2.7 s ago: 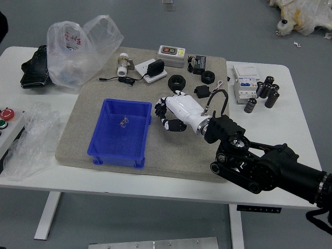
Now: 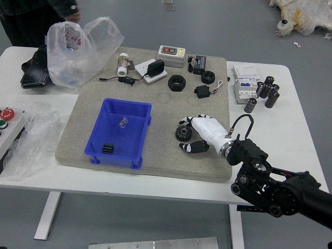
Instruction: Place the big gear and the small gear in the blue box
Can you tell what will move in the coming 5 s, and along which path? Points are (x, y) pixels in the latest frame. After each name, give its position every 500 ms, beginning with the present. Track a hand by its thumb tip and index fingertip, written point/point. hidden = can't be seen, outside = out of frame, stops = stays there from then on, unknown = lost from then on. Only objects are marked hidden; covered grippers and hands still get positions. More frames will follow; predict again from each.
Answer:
big black gear: (184, 133) (161, 128) (122, 133) (115, 137) (126, 130) (135, 129) stops
white and black robot hand: (181, 145)/(180, 123) (160, 137)/(156, 118) (123, 144)/(116, 123) (120, 148)/(108, 124) (131, 126)/(123, 90) (168, 93)/(175, 53) (245, 61)/(250, 49) (301, 45)/(268, 69) (288, 48)/(265, 69) (313, 53)/(294, 53) (331, 54)/(320, 41)

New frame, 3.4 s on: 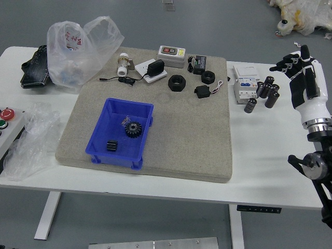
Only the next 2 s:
white and black robot hand: (304, 46)/(271, 69) (291, 47)/(266, 69) (303, 52)/(284, 59) (331, 54)/(318, 42) (331, 53)/(325, 40)

